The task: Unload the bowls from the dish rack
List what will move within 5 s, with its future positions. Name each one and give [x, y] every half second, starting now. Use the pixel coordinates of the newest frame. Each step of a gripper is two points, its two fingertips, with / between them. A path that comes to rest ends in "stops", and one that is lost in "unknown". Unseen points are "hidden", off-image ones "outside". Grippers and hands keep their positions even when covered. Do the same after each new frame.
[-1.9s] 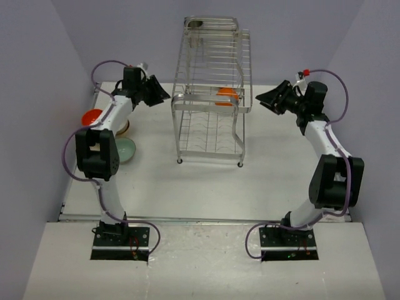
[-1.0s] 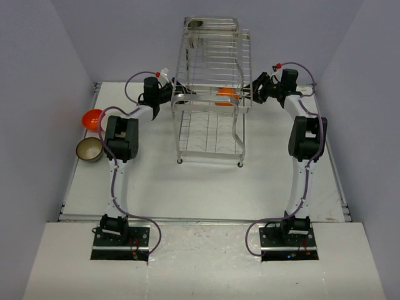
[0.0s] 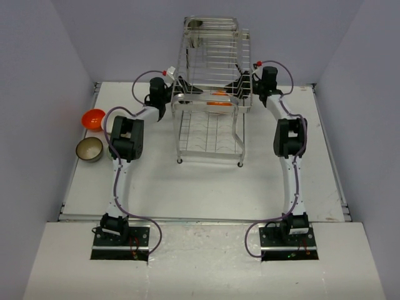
orange bowl with white inside: [219, 103] [214, 110] [212, 111] [212, 111] [212, 111] [211, 111] [210, 110] [208, 110] [208, 109] stops
robot's left gripper: [200, 96]/[202, 92] [199, 97]/[203, 94] [196, 100]/[201, 97] [197, 102]/[203, 99] [200, 101]/[206, 98] [200, 102]/[206, 99] [200, 103]/[206, 100] [199, 103]/[205, 100] stops
robot's right gripper: [224, 89]/[226, 92] [223, 101]/[225, 105] [225, 98]/[231, 105] [221, 103]/[229, 111] [214, 107]/[224, 116] [212, 107]/[223, 115] [212, 107]/[221, 114] [211, 106]/[218, 115] [211, 104]/[217, 112] [210, 103]/[213, 111] [210, 103]/[211, 107]

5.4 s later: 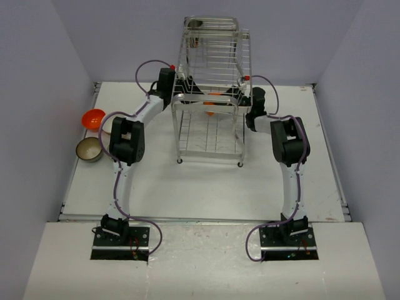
orange bowl with white inside: [212, 104] [213, 107] [219, 108] [247, 102] [281, 116] [304, 134] [311, 140] [311, 140] [311, 140] [311, 140] hidden
robot's left gripper: [200, 100]/[206, 97] [198, 101]/[203, 98] [194, 101]/[199, 97] [187, 90]/[193, 87] [171, 91]/[177, 88] [168, 92]/[175, 88] [168, 92]/[175, 88] [166, 92]/[173, 88] [163, 94]/[170, 90] [156, 95]/[165, 92] [142, 112]/[154, 108]
robot's right gripper: [209, 101]/[209, 102] [209, 103]/[209, 104] [214, 106]/[214, 106] [240, 101]/[240, 101] [269, 108]/[270, 109] [297, 132]/[299, 133] [300, 140]/[302, 140] [301, 140]/[305, 141] [297, 135]/[308, 139] [271, 119]/[292, 125] [261, 127]/[282, 132]

